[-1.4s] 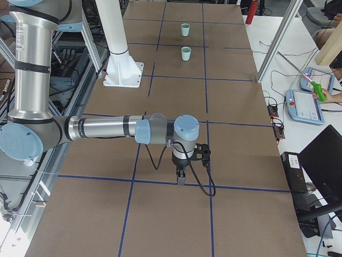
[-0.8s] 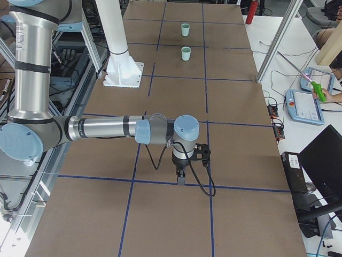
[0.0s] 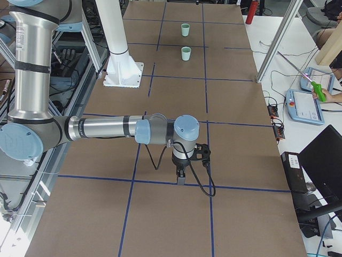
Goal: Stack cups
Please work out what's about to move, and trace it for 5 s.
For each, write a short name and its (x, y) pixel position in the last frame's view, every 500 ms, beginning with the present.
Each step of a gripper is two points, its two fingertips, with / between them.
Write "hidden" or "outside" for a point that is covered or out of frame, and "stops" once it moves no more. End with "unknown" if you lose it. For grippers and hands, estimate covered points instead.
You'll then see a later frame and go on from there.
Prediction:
pale green cup: (185, 29) (185, 29) (185, 29) (185, 29) (185, 29) (186, 28) (188, 23) (188, 29) (186, 40) (186, 43) (186, 44)
right gripper: (197, 5)/(197, 3) (192, 13)/(192, 11) (186, 22)/(186, 20) (185, 25)/(185, 24) (185, 27)/(185, 26) (186, 25)/(186, 24) (188, 20)/(188, 19) (187, 26)/(187, 25) (186, 36)/(186, 35) (186, 39)/(186, 38) (186, 40)/(186, 39)

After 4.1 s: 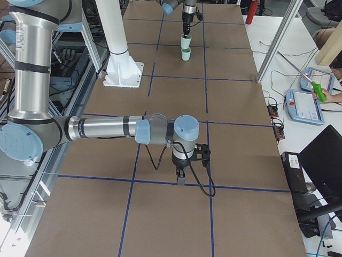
pale green cup: (186, 42) (186, 43) (186, 44) (186, 45) (186, 45) (186, 48) (186, 50) stops
right gripper: (185, 38)/(185, 37) (186, 39)/(186, 38) (186, 40)/(186, 39) (186, 41)/(186, 40) (186, 42)/(186, 40) (189, 40)/(189, 37) (191, 38)/(191, 35) (193, 36)/(193, 34) outside outside outside

